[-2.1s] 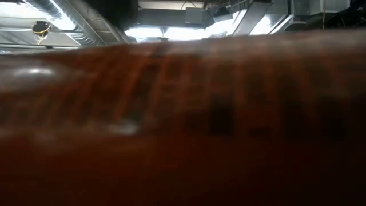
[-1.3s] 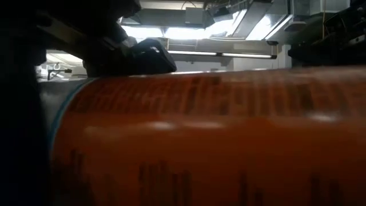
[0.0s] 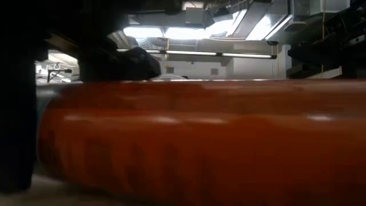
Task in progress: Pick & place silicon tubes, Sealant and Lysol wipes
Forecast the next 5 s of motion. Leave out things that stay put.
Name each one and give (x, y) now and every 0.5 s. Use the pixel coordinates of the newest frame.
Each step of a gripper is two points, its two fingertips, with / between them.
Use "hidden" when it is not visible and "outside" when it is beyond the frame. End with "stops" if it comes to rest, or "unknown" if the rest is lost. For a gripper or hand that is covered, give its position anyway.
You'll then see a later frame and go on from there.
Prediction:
orange and white sealant tube: (203, 140) (130, 56) hidden hidden hidden hidden hidden (178, 13) (176, 25) (172, 43) (170, 53)
robot's left gripper: (89, 162)/(8, 175) (110, 75)/(66, 63) outside outside outside outside (182, 4)/outside (170, 29)/(179, 22) (169, 39)/(179, 33) (169, 54)/(178, 48) (167, 63)/(177, 56)

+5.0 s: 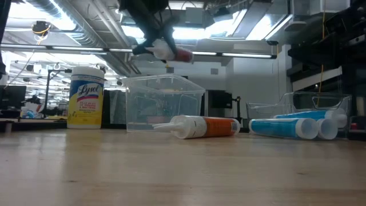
orange and white sealant tube: (170, 53) (162, 65) (153, 77) (151, 85) (150, 93) (152, 98) stops
robot's left gripper: (167, 63)/(177, 56) (152, 79)/(163, 73) (143, 80)/(154, 74) (144, 94)/(156, 89) (139, 95)/(152, 92) (137, 97)/(154, 92) (161, 80)/(172, 73) (199, 50)/(207, 37) (220, 27)/(228, 20) (186, 43)/(186, 45) (163, 56)/(159, 57)

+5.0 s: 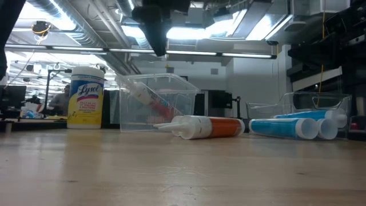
orange and white sealant tube: (152, 100) (152, 100) (148, 100) (130, 98) (114, 97) stops
clear plastic bin: (157, 103) (157, 103) (152, 100) (132, 98) (113, 96) stops
robot's left gripper: (163, 56)/(159, 57) (156, 78)/(150, 80) (153, 83)/(149, 82) (126, 64)/(124, 60) (100, 40)/(96, 36) (121, 21)/(115, 17) (189, 12)/outside (204, 74)/(223, 60) (224, 94)/(245, 82) (220, 113)/(243, 102) (212, 116)/(234, 107)

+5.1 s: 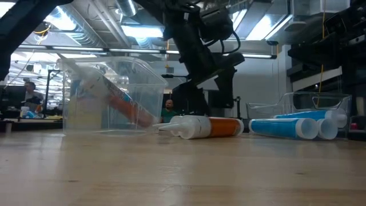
orange and white sealant tube: (205, 128) (200, 127) (198, 127) (200, 127) (199, 127) (200, 126) (202, 126) (206, 127) (220, 128) (232, 89) (245, 50)
robot's left gripper: (210, 116)/(231, 108) (191, 121)/(210, 119) (184, 134)/(203, 133) (181, 139)/(199, 141) (183, 140)/(195, 141) (182, 142)/(195, 143) (183, 143)/(196, 144) (185, 144)/(197, 144) (193, 143)/(201, 143) (196, 134)/(198, 128) (207, 96)/(206, 85)

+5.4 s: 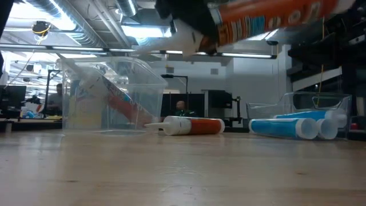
orange and white sealant tube: (254, 18) hidden hidden hidden (125, 6) (112, 13) (103, 18) (94, 19) (93, 22) (88, 31) (90, 36)
robot's left gripper: (214, 51)/(214, 35) (203, 5)/outside outside (141, 2)/outside (125, 11)/(129, 0) (96, 21)/(103, 15) (82, 25)/(89, 18) (59, 11)/outside outside (38, 8)/outside (49, 13)/(62, 1)

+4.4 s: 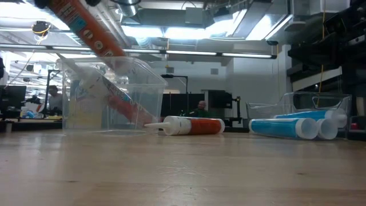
orange and white sealant tube: (88, 30) (89, 35) (94, 39) (94, 41) (102, 47) (109, 55) (113, 61) (116, 65) (120, 73) (124, 80) (123, 89)
clear plastic bin: (113, 96) (113, 96) (113, 96) (113, 96) (113, 96) (113, 96) (113, 96) (114, 96) (118, 95) stops
robot's left gripper: (39, 3)/outside (47, 14)/(60, 1) (59, 19)/(71, 7) (61, 23)/(76, 12) (71, 28)/(88, 20) (81, 42)/(96, 33) (85, 50)/(99, 43) (91, 57)/(105, 51) (96, 67)/(110, 62) (102, 75)/(116, 70) (101, 80)/(120, 76)

